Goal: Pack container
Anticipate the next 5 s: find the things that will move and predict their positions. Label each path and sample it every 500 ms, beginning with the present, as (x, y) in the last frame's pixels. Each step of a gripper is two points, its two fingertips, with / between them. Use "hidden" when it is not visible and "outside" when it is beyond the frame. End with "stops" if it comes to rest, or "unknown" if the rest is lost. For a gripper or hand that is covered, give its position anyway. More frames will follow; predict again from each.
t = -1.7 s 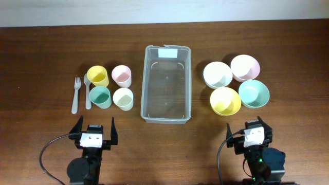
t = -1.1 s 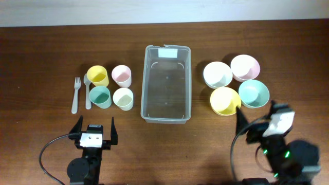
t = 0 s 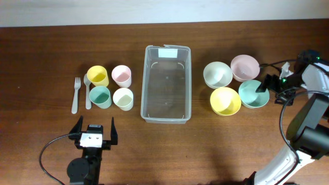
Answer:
teal bowl: (254, 94) (253, 94) (268, 90) (216, 58) (165, 63) (163, 60) (164, 63) (164, 68) stops
pink bowl: (245, 68) (245, 68) (245, 68) (245, 68) (245, 68) (245, 68) (245, 68) (245, 68) (245, 69) (248, 66) (253, 48)
robot's right gripper: (257, 92)/(273, 102) (257, 102)/(264, 106) (276, 100)/(276, 100) (223, 60)/(223, 60) (173, 67)/(173, 67) (173, 61)/(173, 61) (170, 59)/(175, 59) (236, 39)/(248, 45) (253, 73)/(266, 82) (254, 79)/(254, 79) (264, 47)/(264, 47)

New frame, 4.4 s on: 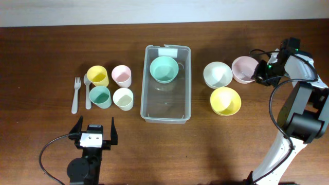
pink bowl: (246, 70) (256, 50) (204, 56) (165, 66) (164, 69) stops
yellow bowl: (226, 101) (226, 101) (226, 101) (226, 101) (226, 101) (225, 101) (222, 101) (222, 92) (196, 76) (166, 65) (166, 67)
robot's right gripper: (252, 78)/(255, 80) (263, 67)/(263, 67) (187, 50)/(187, 50) (174, 64)/(177, 64) (206, 49)/(213, 49) (237, 85)/(246, 87) (227, 106)/(233, 108) (233, 101)/(233, 101) (189, 68)/(189, 68) (174, 61)/(174, 61) (176, 48)/(181, 48)

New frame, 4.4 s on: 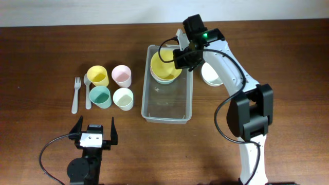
white bowl: (216, 72) (216, 72) (216, 72) (215, 73) (213, 73) (206, 44) (176, 45) (167, 56) (165, 68) stops
robot's right gripper: (176, 64)/(176, 64) (171, 53)/(178, 52) (228, 43)/(237, 46) (225, 76)/(234, 79) (224, 77)/(224, 77) (224, 44)/(225, 44) (181, 44)/(181, 44) (183, 55)/(183, 55) (171, 62)/(180, 61) (213, 47)/(235, 52) (255, 46)/(277, 58)

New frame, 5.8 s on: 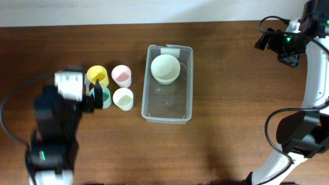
yellow cup: (98, 76) (98, 76) (98, 76) (97, 76) (100, 76) (129, 81) (157, 85) (175, 89) stops
robot's left gripper: (63, 79)/(96, 81) (72, 56)/(99, 59) (68, 66)/(92, 63) (82, 74)/(94, 72) (88, 74)/(89, 74) (82, 62)/(83, 62) (144, 63)/(144, 63) (170, 85)/(170, 85) (163, 78)/(174, 84) (104, 49)/(127, 53) (106, 69)/(119, 68)

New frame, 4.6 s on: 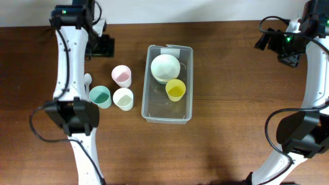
pink cup: (122, 76) (122, 76) (122, 73) (148, 58) (170, 69) (175, 85) stops
teal cup: (101, 97) (101, 97) (101, 97) hidden (101, 97) (101, 97) (101, 97) (101, 97) (117, 91) (144, 82) (172, 72)
robot's left gripper: (94, 56)/(114, 56) (108, 69)/(118, 69) (118, 73)/(118, 73) (126, 51)/(126, 51) (164, 69)/(165, 69) (167, 80)/(170, 82) (108, 51)/(122, 55) (79, 94)/(95, 89) (95, 99)/(96, 98) (91, 65)/(91, 65) (165, 70)/(165, 70)

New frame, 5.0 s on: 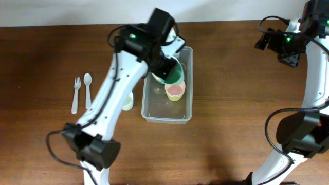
teal cup: (172, 72) (173, 79) (175, 86) stops
white cup: (123, 99) (123, 99) (123, 99) (123, 99) (123, 96) (143, 57) (175, 77) (174, 84) stops
robot's left gripper: (165, 70)/(165, 70) (159, 77)/(173, 87) (94, 62)/(121, 67) (104, 98)/(121, 97) (116, 96)/(116, 96) (137, 57)/(137, 57) (169, 72)/(169, 72) (145, 64)/(164, 74) (80, 72)/(104, 72) (54, 90)/(78, 84) (68, 94)/(85, 92)

